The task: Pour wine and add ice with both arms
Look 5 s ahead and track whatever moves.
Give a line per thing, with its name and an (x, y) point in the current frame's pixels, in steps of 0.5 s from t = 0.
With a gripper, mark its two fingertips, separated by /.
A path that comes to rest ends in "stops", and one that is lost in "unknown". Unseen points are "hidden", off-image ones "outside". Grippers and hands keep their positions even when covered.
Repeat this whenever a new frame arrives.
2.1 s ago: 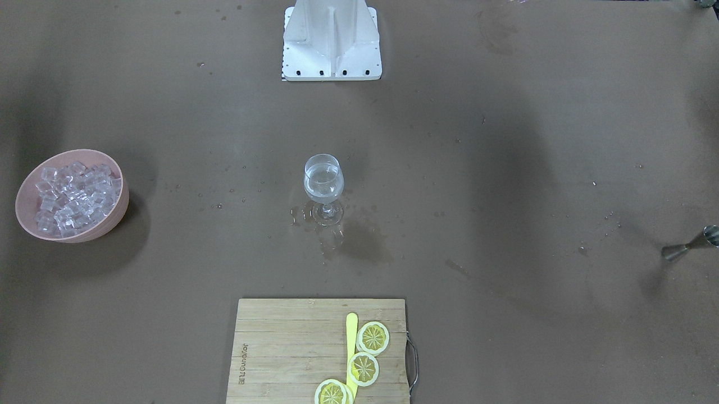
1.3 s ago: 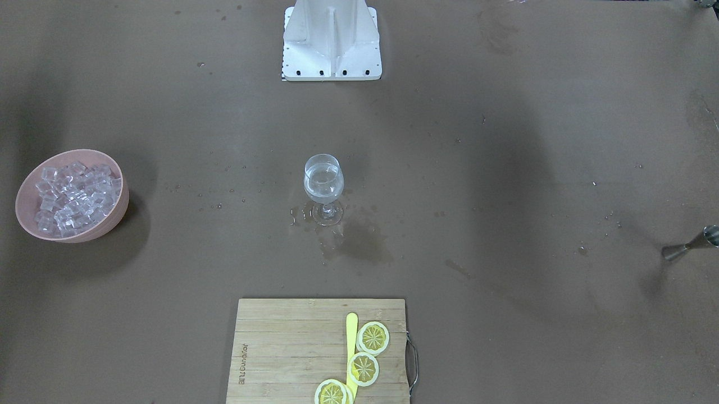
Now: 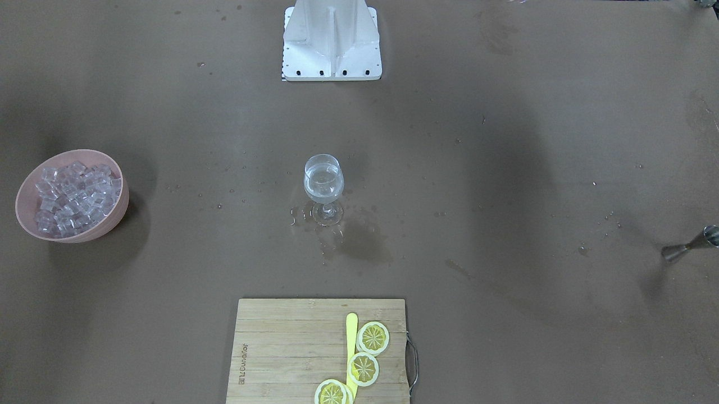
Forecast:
robot's left gripper: outside outside outside outside outside/(707, 226) (715, 230)/(678, 234) (712, 233)/(673, 237) (711, 236)/(671, 240) (699, 239)/(661, 242) stops
robot's right gripper: outside (8, 174)/outside (51, 185)/outside (69, 186)/(19, 200) (71, 195)/(24, 208) (89, 186)/(44, 199) (99, 180)/(57, 192) (98, 182)/(58, 194) (96, 185)/(58, 195) (97, 184)/(65, 194) (106, 175)/(75, 186)

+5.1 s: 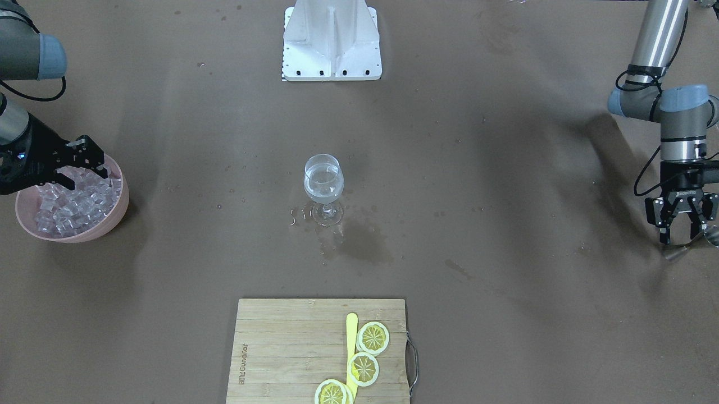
steel jigger: (693, 242) (693, 242) (693, 242) (693, 242) (694, 243) (697, 245) (703, 250) (709, 255) (698, 249) (611, 230) (518, 209)
clear ice cube: (98, 189) (98, 189) (98, 189) (98, 189) (98, 189) (98, 189) (98, 189) (97, 188) (86, 186) (79, 180) (73, 173)
robot's left gripper: (694, 241)/(665, 243) (699, 243)/(671, 246) (705, 247)/(678, 250) (705, 253)/(681, 256) (701, 257)/(684, 259) (698, 259)/(689, 260) (705, 265)/(696, 266) outside/(708, 272) (712, 269)/(698, 271) (614, 251)/(600, 253) (512, 232)/(499, 234)
robot's right gripper: (106, 177)/(75, 187) (107, 181)/(76, 191) (109, 182)/(78, 192) (109, 181)/(79, 190) (109, 179)/(78, 189) (111, 179)/(81, 189) (108, 183)/(92, 188) (106, 184)/(96, 187) (96, 182)/(86, 186) (82, 165)/(71, 167) (80, 165)/(68, 168)

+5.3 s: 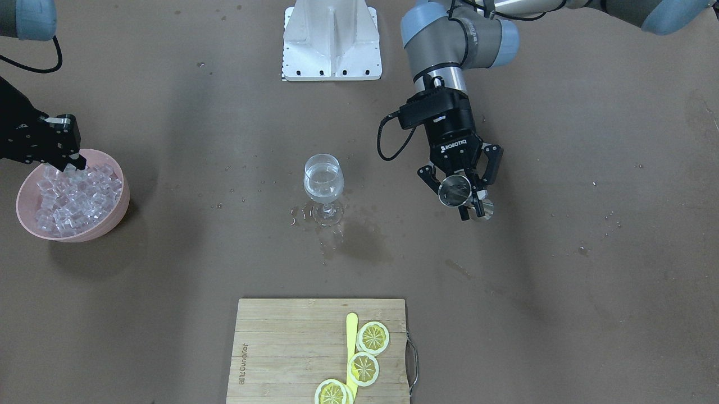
steel jigger: (465, 198) (429, 180) (395, 164) (381, 168) (370, 169) (364, 165) (358, 161) (358, 158) (358, 155) (409, 168) (463, 182)
clear ice cube: (70, 169) (68, 171) (66, 173) (66, 173) (66, 172) (67, 171) (68, 170) (91, 167) (116, 164) (162, 164) (210, 165)
robot's left gripper: (480, 217)/(468, 220) (439, 198)/(428, 201) (411, 181)/(402, 185) (395, 182)/(387, 186) (387, 184)/(380, 189) (381, 179)/(375, 184) (370, 172)/(365, 178) (370, 170)/(365, 176) (370, 168)/(365, 173) (405, 151)/(397, 155) (459, 172)/(449, 175)
robot's right gripper: (83, 167)/(71, 170) (86, 168)/(73, 170) (80, 169)/(67, 171) (79, 169)/(66, 171) (80, 168)/(67, 171) (81, 169)/(68, 171) (83, 166)/(70, 169) (98, 161)/(86, 163) (126, 159)/(113, 161) (149, 158)/(137, 160) (206, 167)/(193, 168)

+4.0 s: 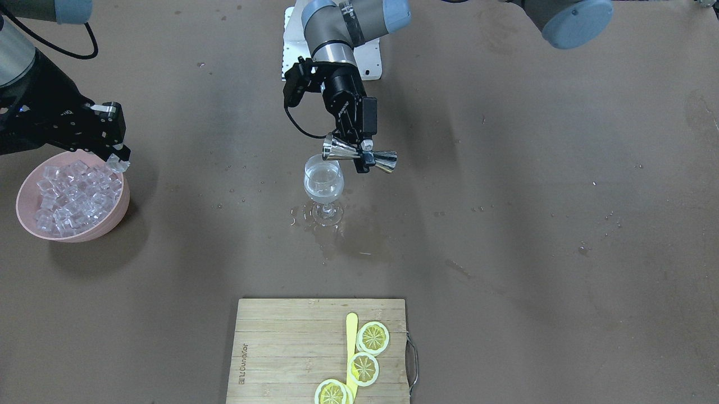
steel jigger: (358, 155) (412, 169) (466, 183) (520, 197) (574, 218) (622, 234) (650, 235) (667, 228) (685, 222) stops
clear ice cube: (118, 164) (165, 164) (213, 165) (260, 165) (295, 169) (321, 173) (326, 172) (325, 176) stops
robot's left gripper: (371, 167)/(366, 172) (408, 150)/(400, 154) (464, 175)/(453, 178) (528, 210)/(517, 212) (580, 235)/(569, 235) (620, 247)/(610, 246) (645, 248)/(635, 248) (670, 241)/(660, 241) (688, 236)/(678, 236) stops
robot's right gripper: (127, 159)/(115, 161) (152, 158)/(139, 160) (210, 167)/(198, 168) (269, 164)/(257, 165) (316, 168)/(304, 168) (329, 178)/(317, 177) (335, 174)/(323, 174) (331, 170)/(320, 170) (332, 167)/(320, 168) (341, 164)/(311, 165) (290, 181)/(250, 184)

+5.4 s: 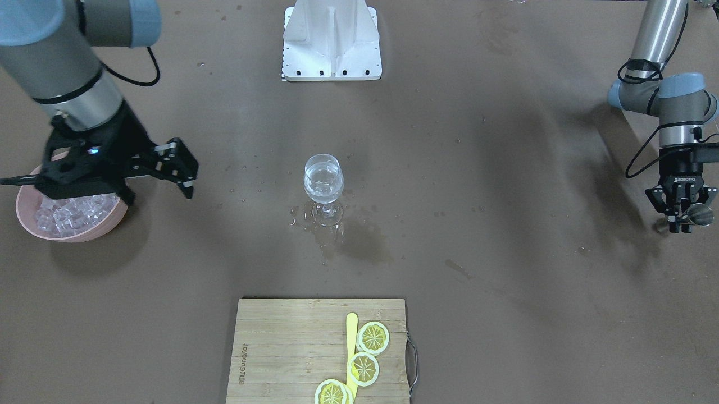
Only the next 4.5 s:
robot's left gripper: (684, 233)/(675, 233) (684, 231)/(673, 231) (685, 221)/(668, 220) (694, 208)/(658, 204) (710, 183)/(669, 178) outside outside outside outside outside
robot's right gripper: (189, 197)/(136, 203) (67, 212)/(6, 216) outside outside outside outside outside stops

